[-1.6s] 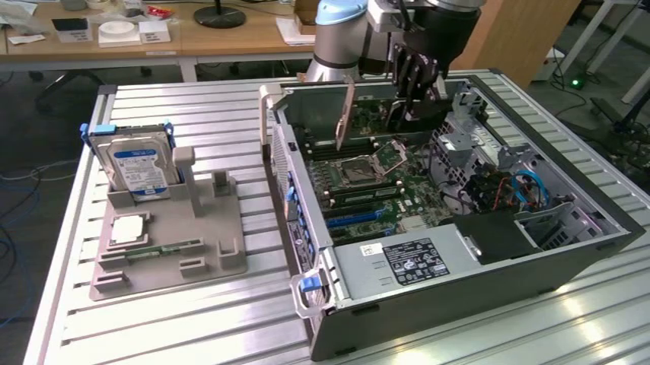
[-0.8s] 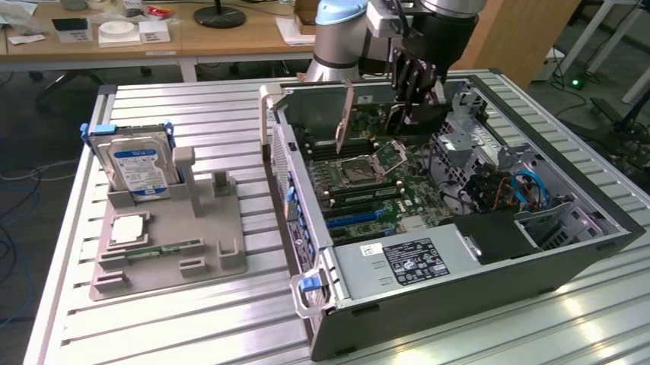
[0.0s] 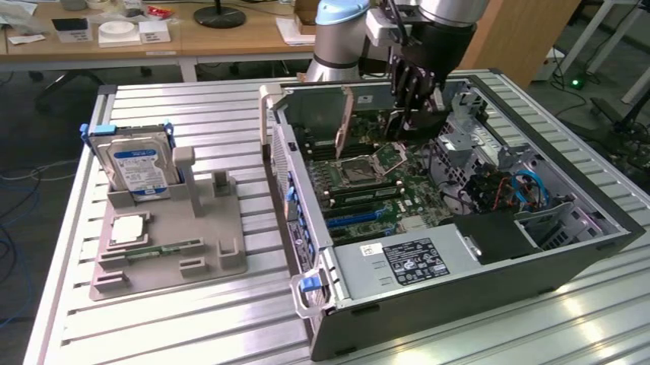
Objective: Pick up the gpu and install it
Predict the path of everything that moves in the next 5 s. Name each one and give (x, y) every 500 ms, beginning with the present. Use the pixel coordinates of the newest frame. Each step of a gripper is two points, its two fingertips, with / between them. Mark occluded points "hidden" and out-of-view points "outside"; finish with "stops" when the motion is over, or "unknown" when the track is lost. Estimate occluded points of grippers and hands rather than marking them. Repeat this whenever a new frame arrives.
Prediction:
green graphics card: (390, 126) (390, 128) (389, 130) (388, 133) (387, 136) (385, 140) (384, 142) stops
gripper: (397, 129)/(401, 138) (396, 131)/(401, 139) (395, 133)/(400, 141) (395, 135)/(399, 144) (393, 139)/(397, 147) (392, 142)/(396, 150) (390, 144)/(394, 153) stops

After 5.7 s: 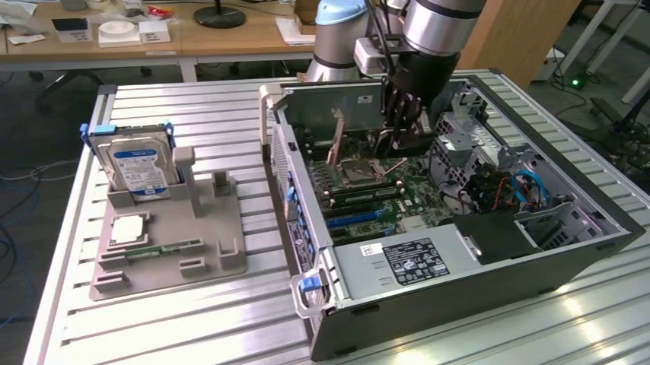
green graphics card: (380, 145) (381, 148) (381, 151) (382, 153) (381, 153) (380, 154) (379, 156) (378, 157) (377, 159) (377, 162) (376, 166)
gripper: (387, 147)/(391, 155) (388, 150)/(392, 159) (389, 153)/(393, 162) (389, 154)/(394, 162) (389, 154)/(393, 163) (387, 155)/(391, 164) (386, 156)/(390, 165) (387, 157)/(391, 166) (384, 159)/(389, 168) (386, 163)/(390, 172) (385, 165)/(389, 174)

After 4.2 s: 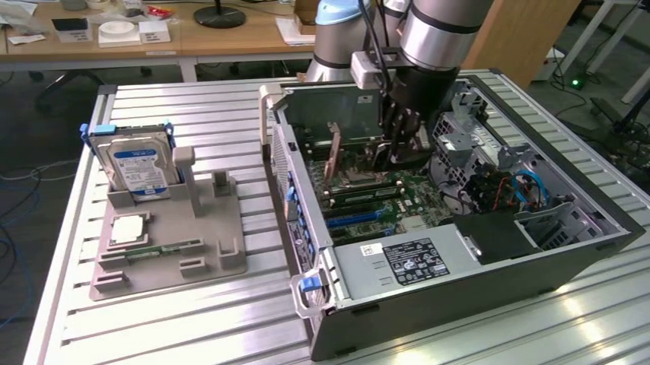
green graphics card: (377, 159) (377, 163) (376, 167) (374, 171) (371, 174) (370, 176) (370, 176) (368, 180) (366, 183) stops
gripper: (385, 160)/(389, 169) (386, 164)/(390, 173) (384, 166)/(388, 175) (382, 170)/(386, 179) (379, 174)/(383, 183) (377, 178)/(381, 187) (376, 178)/(380, 187) (375, 179)/(379, 188) (374, 185)/(378, 194) stops

